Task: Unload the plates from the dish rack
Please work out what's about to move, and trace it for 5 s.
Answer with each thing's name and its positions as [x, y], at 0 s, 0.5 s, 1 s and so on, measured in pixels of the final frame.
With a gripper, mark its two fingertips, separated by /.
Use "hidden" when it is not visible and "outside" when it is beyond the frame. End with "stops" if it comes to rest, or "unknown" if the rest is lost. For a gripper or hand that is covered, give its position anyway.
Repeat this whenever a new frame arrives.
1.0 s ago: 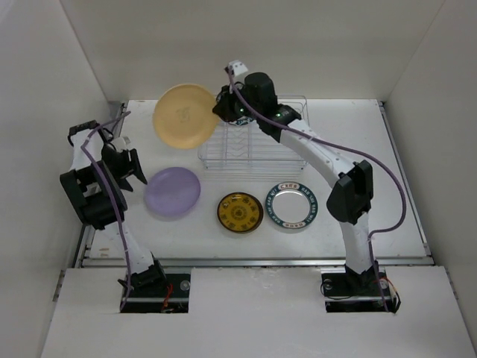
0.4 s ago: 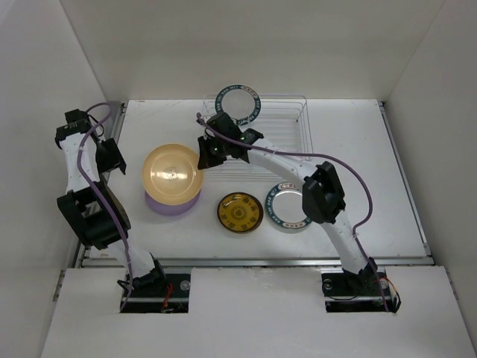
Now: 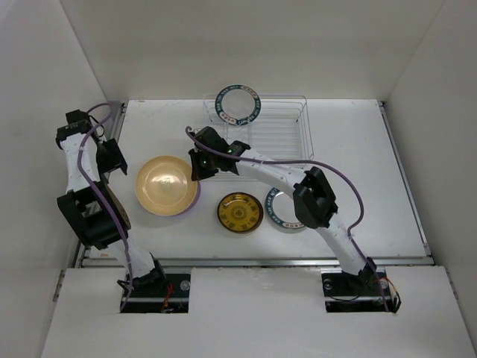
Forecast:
green-rimmed white plate: [238, 104] [238, 104] [238, 104] [238, 104] [238, 104] [238, 104] [238, 104] [237, 104] [234, 94] [236, 86] [241, 46]
robot's left gripper: [109, 181]/[125, 173] [112, 183]/[128, 176] [115, 182]/[131, 174] [134, 166]/[152, 160] [144, 165]/[162, 160] [142, 169]/[160, 164] [154, 147]/[172, 144] [199, 141]/[217, 141] [204, 146]/[206, 146] [206, 148]/[207, 148] [210, 146]/[212, 146]
robot's right gripper: [193, 178]/[193, 178] [193, 181]/[203, 178] [189, 187]/[200, 181] [230, 91]/[245, 86] [251, 91]/[264, 89] [248, 89]/[255, 87] [247, 87]/[252, 85] [248, 95]/[254, 93] [249, 95]/[249, 95] [253, 92]/[253, 92] [257, 50]/[257, 50]

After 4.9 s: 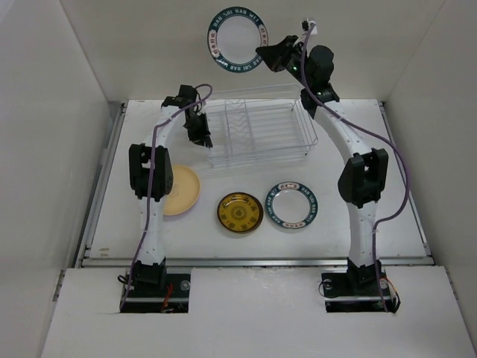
green-rimmed white plate: [238, 40] [268, 100] [287, 159] [298, 198] [299, 202] [297, 203] [294, 203] stops
robot's left gripper: [210, 146]/[212, 146] [206, 143]/[208, 143] [203, 140]/[211, 140] [195, 127]/[210, 127] [178, 118]/[196, 120] [162, 130]/[183, 133] [156, 136]/[179, 139] [156, 137]/[179, 141] [115, 153]/[150, 152] [80, 179]/[115, 167] [80, 180]/[115, 167]
robot's right gripper: [258, 48]/[258, 48] [287, 105]/[287, 105] [305, 184]/[305, 184] [314, 202]/[314, 202] [312, 203]/[323, 210] [312, 202]/[324, 211] [311, 204]/[323, 211] [307, 203]/[320, 209] [335, 156]/[357, 168] [370, 159]/[394, 175] [376, 163]/[400, 179]

